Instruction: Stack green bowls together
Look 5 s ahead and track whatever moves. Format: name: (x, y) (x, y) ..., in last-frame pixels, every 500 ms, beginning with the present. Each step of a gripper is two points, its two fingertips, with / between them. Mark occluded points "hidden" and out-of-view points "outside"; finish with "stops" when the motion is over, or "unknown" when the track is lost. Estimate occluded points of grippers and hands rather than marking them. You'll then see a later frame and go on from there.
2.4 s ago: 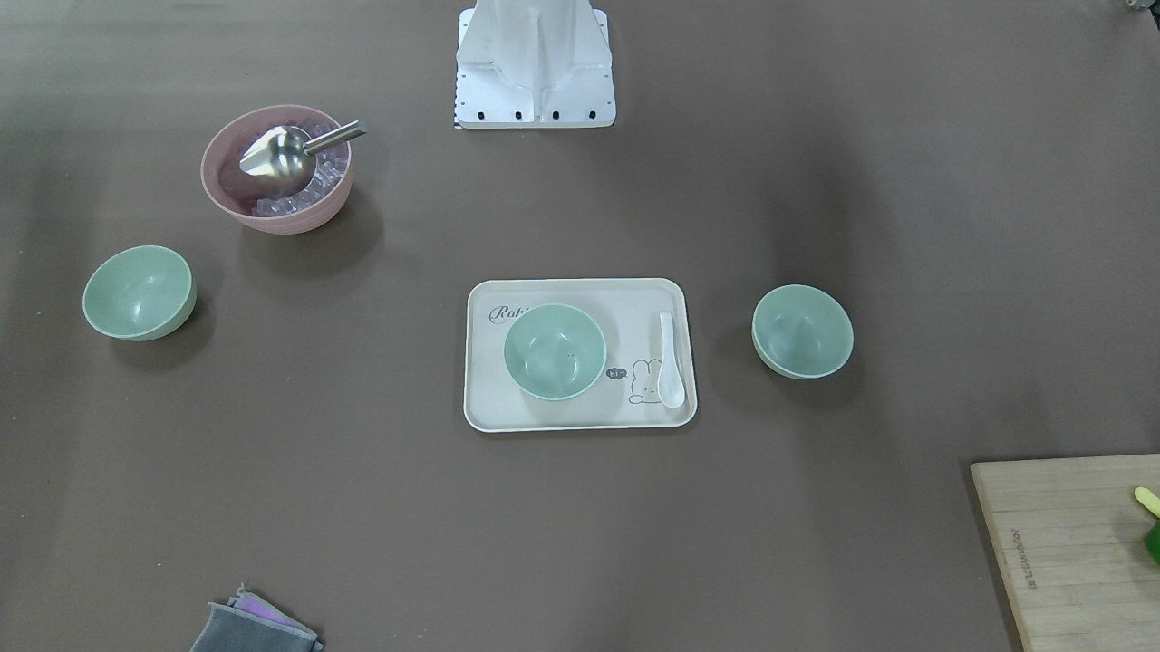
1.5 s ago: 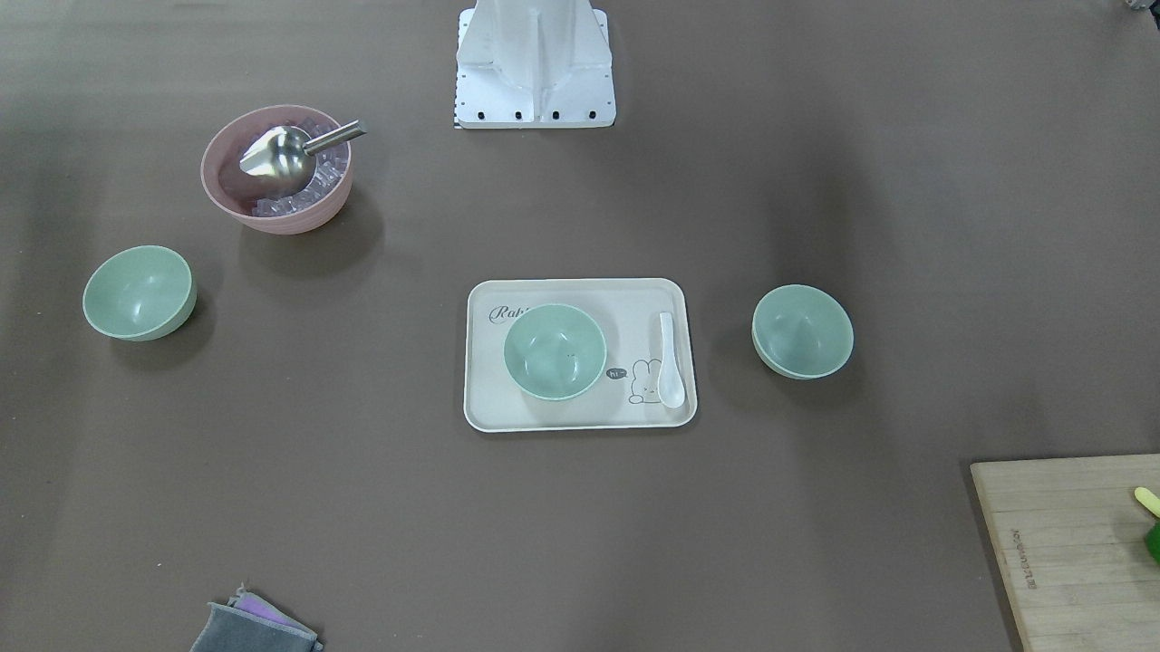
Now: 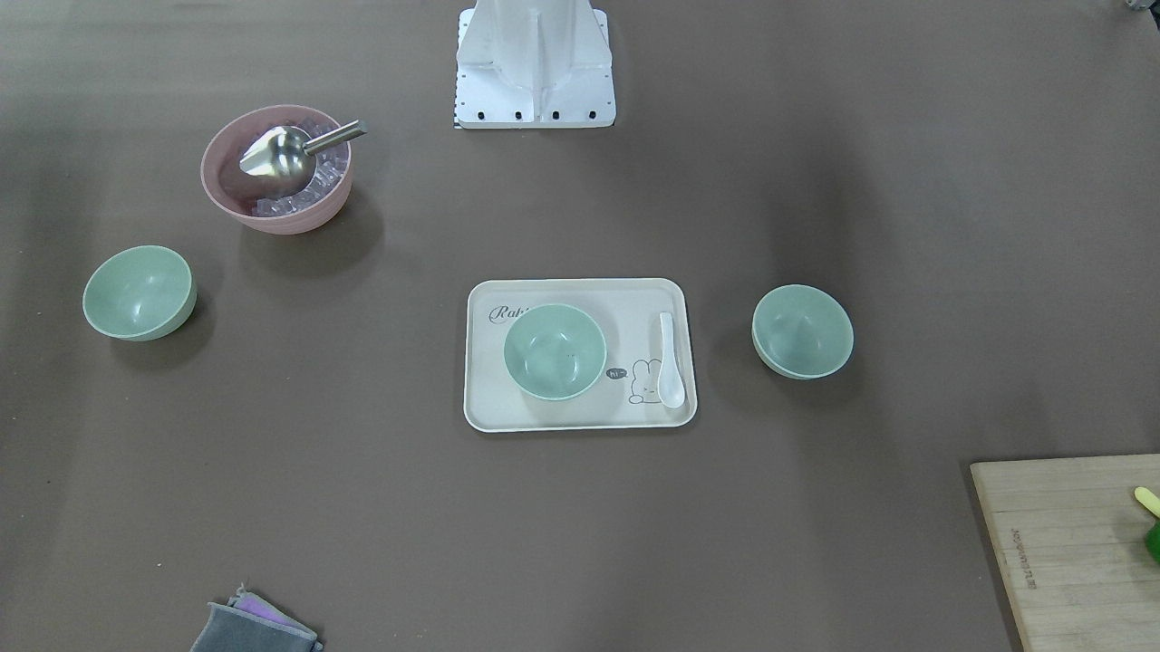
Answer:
robot's left gripper: outside outside outside outside outside outside outside (1145, 286)/(1072, 278) (978, 322)/(908, 317) (908, 329)/(842, 325) (873, 335)/(815, 331)

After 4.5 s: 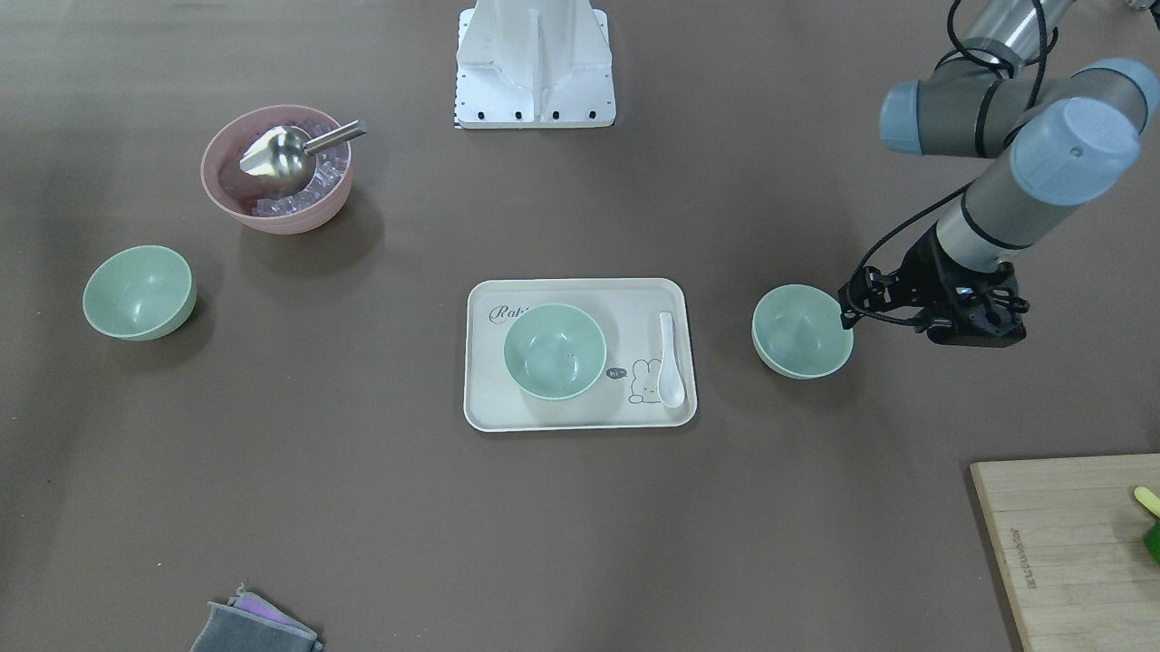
green bowl: (803, 331) (803, 331) (802, 331) (800, 330) (775, 329) (749, 328) (716, 330) (674, 336) (655, 336) (644, 335) (604, 342)
green bowl: (140, 293) (140, 293) (140, 293) (140, 293) (140, 293) (140, 293) (140, 293) (140, 293) (152, 289) (169, 284) (179, 285)
robot's left gripper: (912, 328)/(846, 324) (874, 335)/(815, 330) (864, 341)/(820, 338) (845, 337)/(832, 336) (854, 320)/(852, 320) (815, 319)/(813, 319) (769, 322)/(767, 323) (725, 326)/(722, 326) (704, 329)/(701, 329) (697, 327)/(694, 328) (647, 332)/(644, 333)
robot's right gripper: outside outside outside outside outside (43, 304)/outside (110, 300)/(35, 307) (119, 298)/(48, 306) (133, 296)/(75, 303) (136, 297)/(127, 299) (149, 293)/(146, 294)

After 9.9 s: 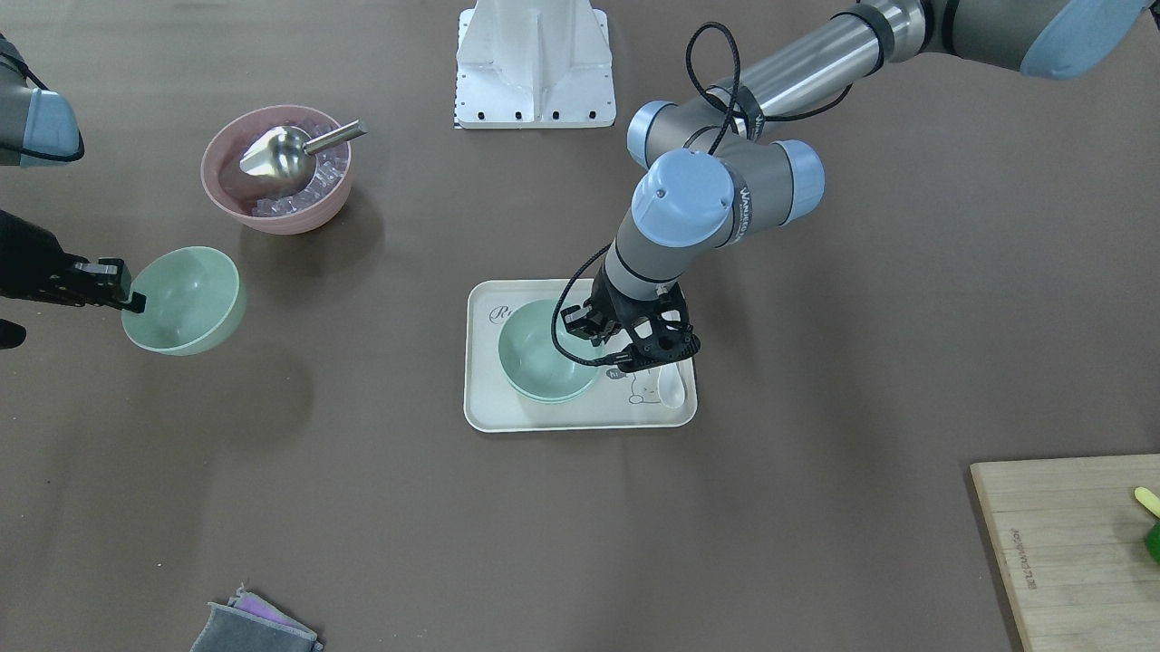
green bowl: (183, 301) (183, 301) (183, 301) (183, 301) (184, 301) (193, 305) (244, 312) (345, 320) (423, 325) (501, 329) (539, 336)
robot's left gripper: (595, 340)/(593, 341) (595, 340)/(592, 340) (596, 341)/(594, 342) (596, 341)/(594, 342) (596, 341)/(593, 342) (612, 338)/(572, 346) (658, 325)/(595, 336) (782, 312)/(719, 319) (870, 305)/(807, 310) stops
robot's right gripper: (149, 310)/(146, 311) (149, 310)/(146, 311) (149, 310)/(146, 311) (149, 310)/(146, 311) (148, 311)/(146, 311) (152, 311)/(149, 312) (181, 321)/(178, 322) (338, 323)/(334, 323) (462, 331)/(459, 331) (490, 330)/(486, 330) (497, 338)/(493, 338)

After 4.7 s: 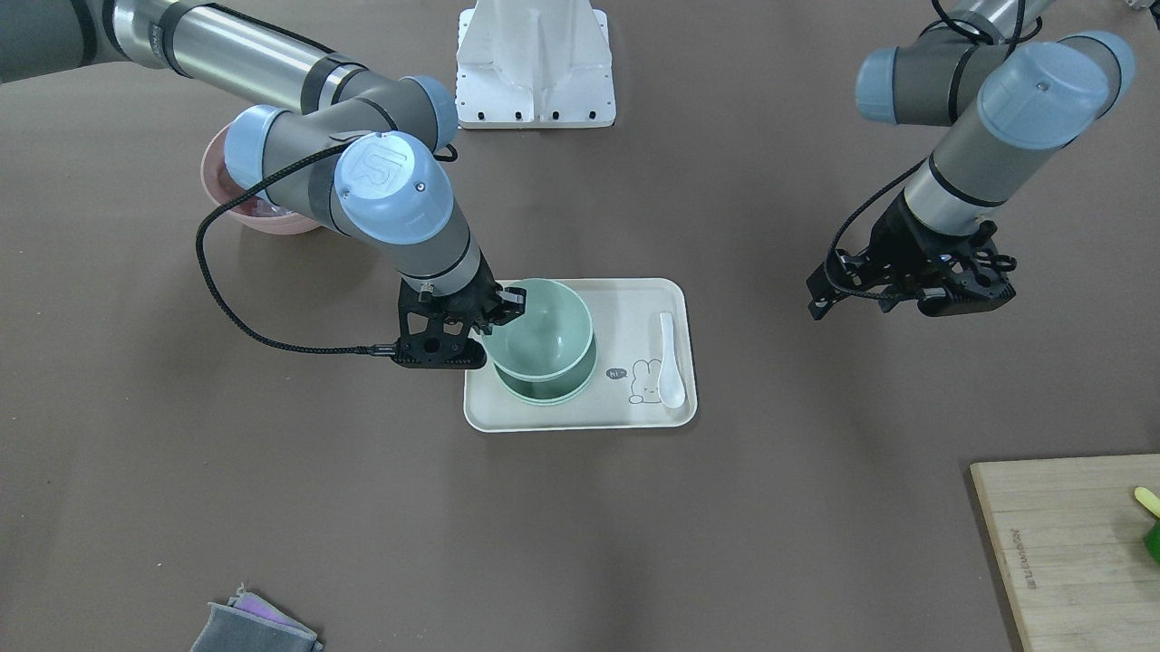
robot's left gripper: (877, 309)/(814, 315) (875, 310)/(812, 315) (872, 311)/(809, 317) (869, 312)/(806, 318) (868, 312)/(805, 318) (868, 312)/(805, 319) (868, 312)/(805, 318) (867, 312)/(804, 318) (869, 311)/(806, 316) (944, 306)/(881, 317) (1077, 288)/(1008, 295)
robot's right gripper: (494, 334)/(490, 334) (499, 342)/(496, 342) (505, 350)/(501, 350) (501, 365)/(498, 365) (508, 357)/(505, 357) (509, 351)/(506, 351) (508, 351)/(505, 351) (517, 352)/(500, 351) (525, 347)/(458, 343) (396, 325)/(324, 321) (115, 311)/(29, 318)

